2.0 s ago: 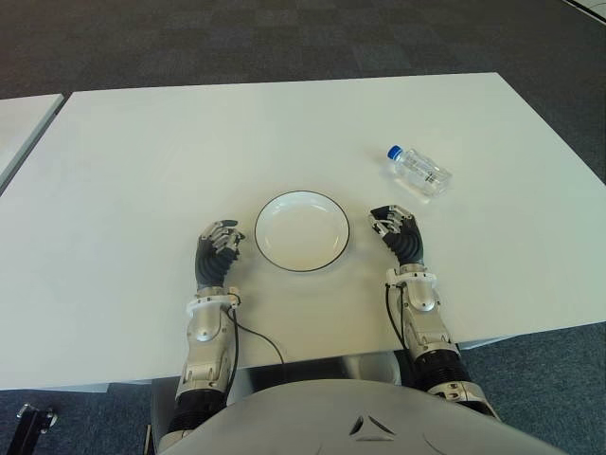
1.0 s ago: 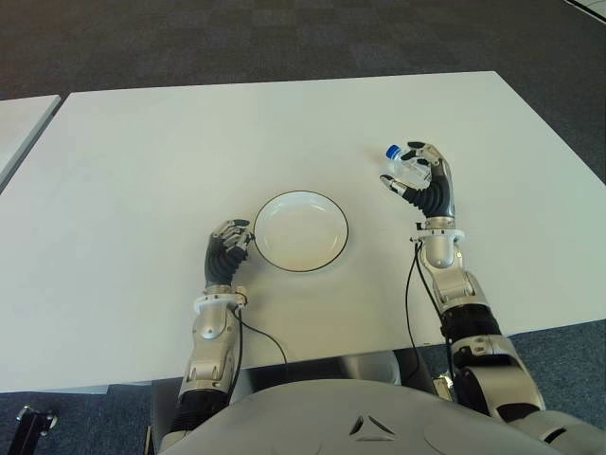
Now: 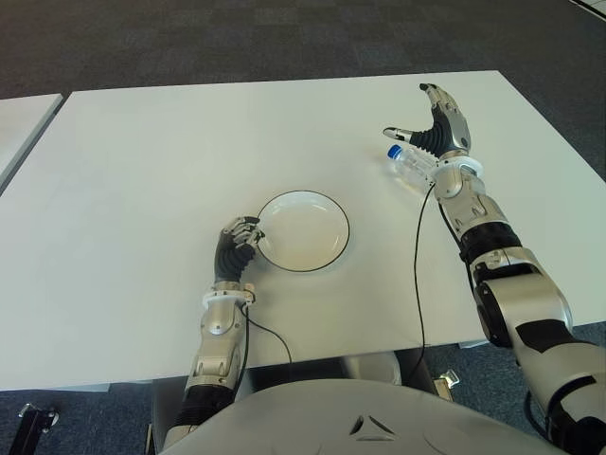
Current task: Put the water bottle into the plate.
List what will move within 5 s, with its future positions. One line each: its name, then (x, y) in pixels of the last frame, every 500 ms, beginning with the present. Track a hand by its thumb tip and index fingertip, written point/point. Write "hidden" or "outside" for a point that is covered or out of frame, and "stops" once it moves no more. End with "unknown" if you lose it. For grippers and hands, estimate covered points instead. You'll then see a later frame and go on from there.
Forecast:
clear water bottle with blue cap: (421, 172) (421, 172) (421, 172) (421, 172) (422, 172) (426, 176) (430, 181) (430, 184) (430, 188) stops
left robot hand: (263, 235)/(259, 221) (263, 236)/(259, 222) (264, 238)/(260, 223) (267, 240)/(262, 225) (270, 242)/(265, 226) (273, 243)/(268, 227) (272, 243)/(267, 227) (268, 241)/(264, 225) (265, 240)/(260, 224) (261, 239)/(256, 223) (258, 238)/(253, 223)
right robot hand: (383, 132)/(421, 86) (384, 143)/(413, 109) (382, 154)/(409, 123) (381, 167)/(405, 137) (383, 177)/(405, 146) (390, 180)/(413, 151) (398, 187)/(423, 156) (399, 194)/(426, 161) (401, 200)/(428, 166) (401, 203)/(431, 174) (401, 205)/(432, 176)

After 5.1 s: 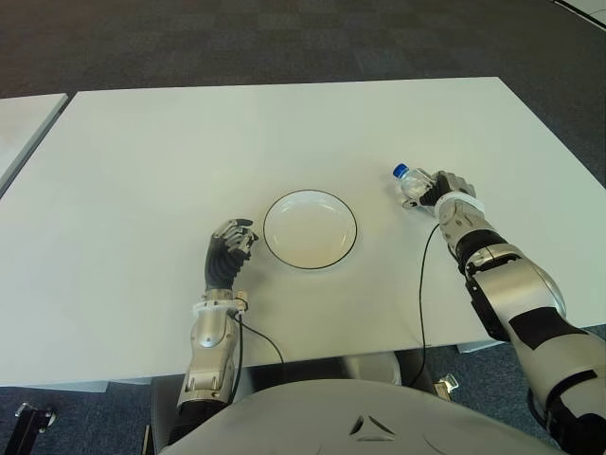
clear water bottle with blue cap: (426, 191) (426, 189) (425, 183) (397, 170) (353, 166) (325, 180) (311, 201) (306, 208) (303, 213) (300, 216) (297, 219)
white plate with dark rim: (310, 229) (309, 229) (307, 229) (306, 229) (308, 229) (300, 238) (285, 252) (280, 263) (279, 261) (283, 264) (287, 266)
left robot hand: (258, 238)/(252, 223) (253, 237)/(246, 223) (251, 236)/(244, 222) (251, 235)/(245, 220) (251, 235)/(244, 220) (248, 236)/(242, 221) (244, 237)/(238, 222) stops
right robot hand: (401, 205)/(432, 176) (403, 203)/(433, 174) (403, 196)/(433, 170) (376, 187)/(401, 156) (336, 188)/(353, 149) (313, 205)/(323, 163) (305, 228)/(308, 185) (303, 236)/(302, 191) (306, 240)/(299, 194) (307, 241)/(294, 197) (308, 242)/(288, 199)

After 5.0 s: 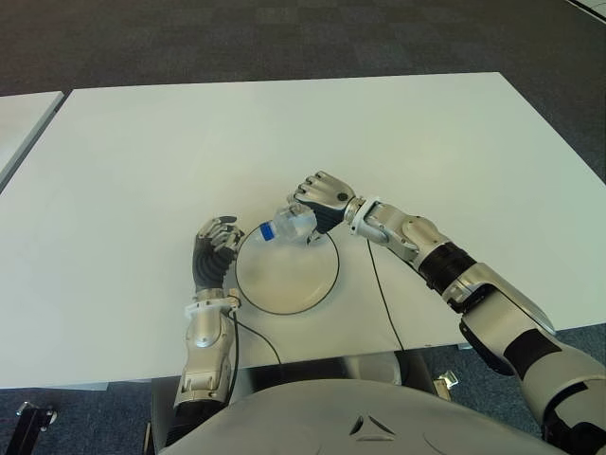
clear water bottle with blue cap: (297, 219) (301, 191) (299, 200) (297, 210) (294, 219) (293, 234) (291, 248) (284, 248) (279, 251) (274, 253) (273, 254)
right robot hand: (308, 242)/(288, 199) (306, 215)/(292, 170) (305, 226)/(289, 179) (303, 236)/(287, 187) (302, 246)/(285, 196) (302, 258)/(284, 210) (303, 270)/(283, 224) (294, 269)/(279, 222) (292, 272)/(272, 223) (289, 276)/(265, 225) (289, 277)/(264, 226)

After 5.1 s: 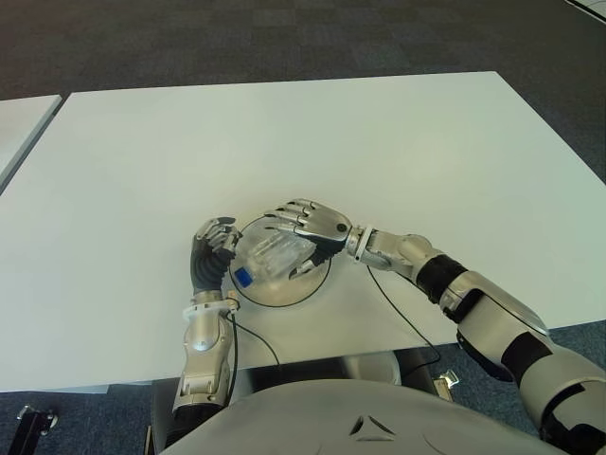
right robot hand: (289, 277)/(264, 227) (294, 261)/(268, 207) (295, 236)/(276, 170) (312, 230)/(312, 177) (330, 224)/(348, 185) (347, 218)/(383, 192) (348, 226)/(374, 212) (347, 227)/(369, 219) (347, 222)/(365, 221) stops

